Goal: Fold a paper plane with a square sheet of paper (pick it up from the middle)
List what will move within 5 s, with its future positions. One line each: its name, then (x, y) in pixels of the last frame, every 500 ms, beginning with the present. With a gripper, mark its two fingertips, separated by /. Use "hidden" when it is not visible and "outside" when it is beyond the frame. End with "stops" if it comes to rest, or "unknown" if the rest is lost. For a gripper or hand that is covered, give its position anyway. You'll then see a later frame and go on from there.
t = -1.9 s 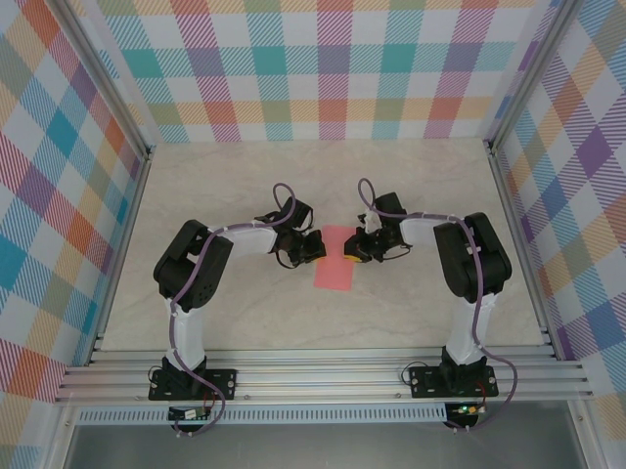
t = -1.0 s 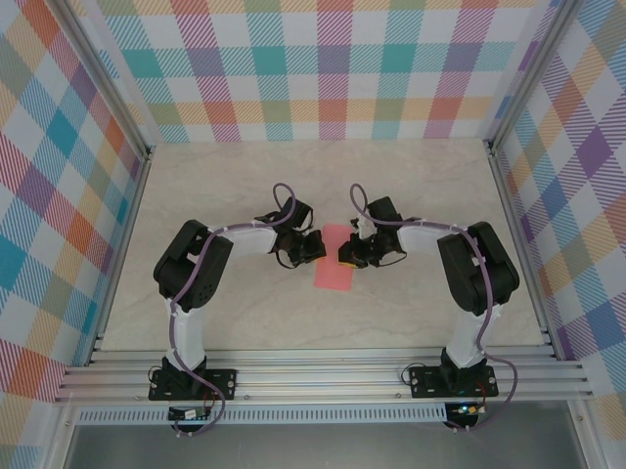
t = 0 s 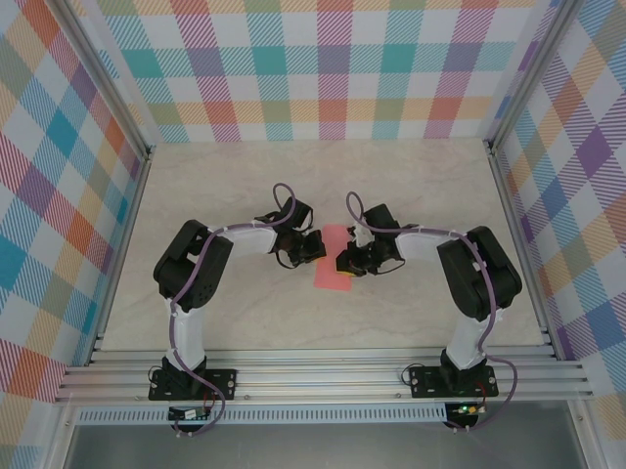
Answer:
robot's right gripper: (336, 270)/(337, 271) (337, 277)/(339, 278) (332, 277)/(334, 278) (334, 284)/(336, 284) (333, 283)/(336, 284) (337, 284)/(339, 285) (335, 278)/(337, 279) (340, 263)/(342, 264) (343, 245)/(344, 246) (345, 225)/(347, 226) (348, 231)/(350, 232)

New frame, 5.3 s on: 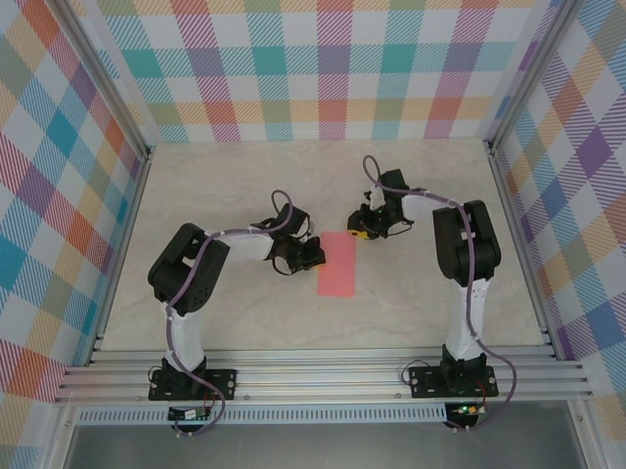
robot's left gripper: (325, 263)/(325, 263) (312, 265)/(319, 260) (311, 267)/(318, 261) (309, 274)/(320, 267) (308, 285)/(320, 278) (312, 288)/(322, 281) (313, 289)/(322, 283) (315, 289)/(322, 284) (319, 289)/(327, 283) (322, 277)/(332, 270) (323, 271)/(327, 267)
robot's right gripper: (347, 230)/(353, 233) (343, 250)/(355, 255) (340, 265)/(351, 269) (342, 271)/(353, 274) stops

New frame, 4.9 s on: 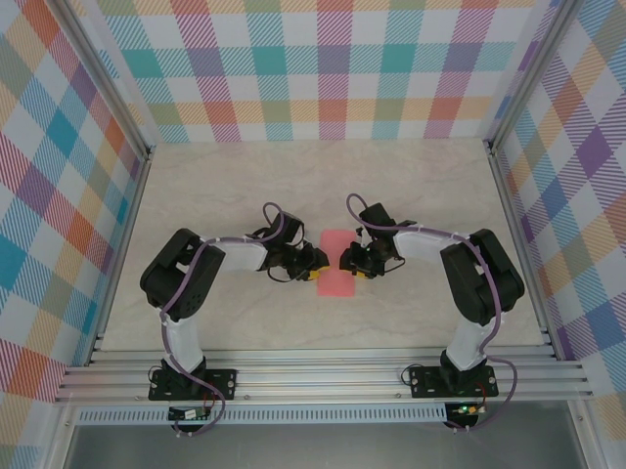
robot's left gripper: (323, 271)/(329, 267) (327, 261)/(328, 260) (327, 262)/(327, 262) (327, 262)/(327, 262) (321, 266)/(328, 260) (310, 267)/(318, 262) (325, 285)/(328, 284) (325, 289)/(325, 289) (317, 286)/(317, 286) stops
robot's right gripper: (342, 270)/(353, 274) (345, 276)/(361, 279) (317, 289)/(337, 282) (326, 281)/(336, 277) (333, 278)/(334, 278) (347, 271)/(348, 271) (348, 275)/(350, 275) (346, 268)/(348, 268) stops

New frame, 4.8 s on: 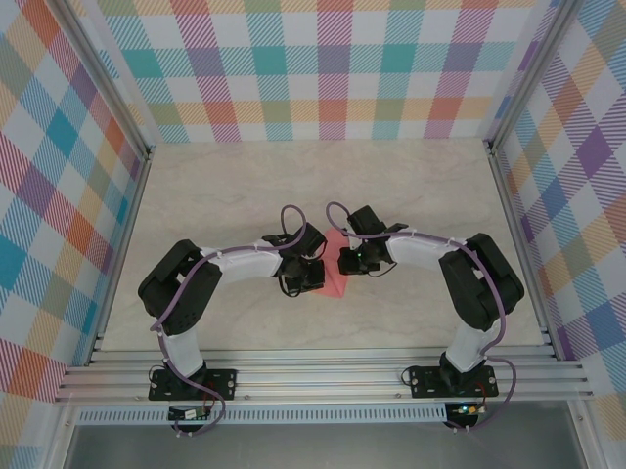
robot's left gripper: (317, 286)/(317, 286) (317, 286)/(317, 286) (317, 286)/(317, 286) (316, 287)/(318, 286) (324, 258)/(324, 258) (333, 261)/(333, 261) (332, 267)/(332, 267) stops
robot's right gripper: (342, 269)/(344, 269) (342, 270)/(345, 269) (343, 271)/(346, 271) (343, 272)/(346, 272) (343, 272)/(346, 272) (343, 272)/(346, 272) (343, 272)/(346, 272) (342, 266)/(356, 266) (334, 280)/(336, 281) (329, 281)/(331, 282) (331, 285)/(333, 286)

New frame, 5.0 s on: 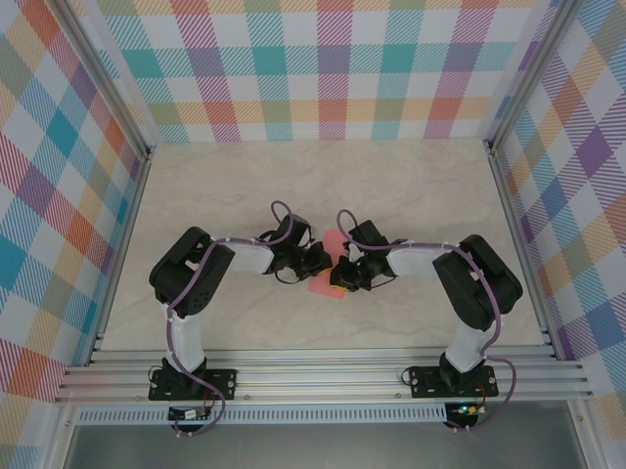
robot's left gripper: (333, 267)/(333, 267) (333, 267)/(333, 267) (333, 268)/(333, 268) (333, 268)/(333, 268) (333, 268)/(333, 268) (331, 266)/(331, 266) (321, 255)/(321, 255) (315, 244)/(315, 244) (331, 267)/(331, 267) stops
robot's right gripper: (331, 285)/(333, 286) (330, 287)/(333, 288) (334, 292)/(336, 293) (339, 297)/(341, 298) (333, 289)/(335, 290) (335, 290)/(335, 291) (335, 291)/(335, 291) (335, 290)/(336, 290) (335, 289)/(336, 290) (330, 282)/(332, 283) (337, 295)/(340, 296)

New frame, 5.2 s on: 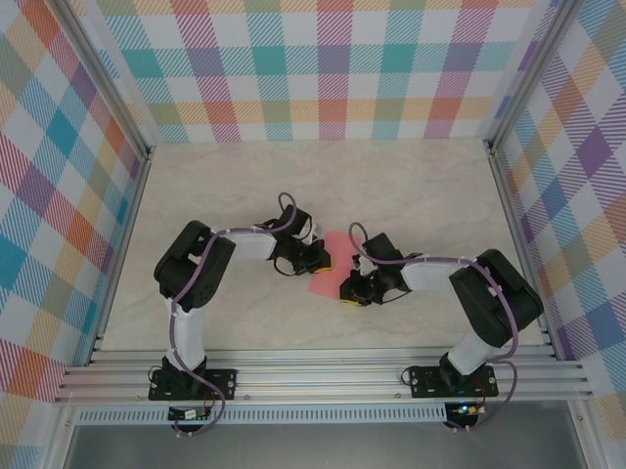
robot's left gripper: (330, 267)/(330, 267) (330, 267)/(330, 267) (328, 267)/(328, 267) (328, 266)/(328, 266) (328, 267)/(328, 267) (327, 268)/(327, 268) (326, 268)/(326, 268) (325, 267)/(325, 267) (325, 266)/(325, 266) (325, 262)/(325, 262) (300, 245)/(301, 244)
robot's right gripper: (340, 299)/(343, 300) (350, 286)/(358, 290) (343, 270)/(353, 277) (341, 271)/(350, 277) (342, 269)/(351, 276) (343, 270)/(350, 276) (339, 267)/(347, 273) (341, 266)/(349, 272) (337, 266)/(344, 272) (334, 268)/(336, 269) (337, 256)/(337, 256)

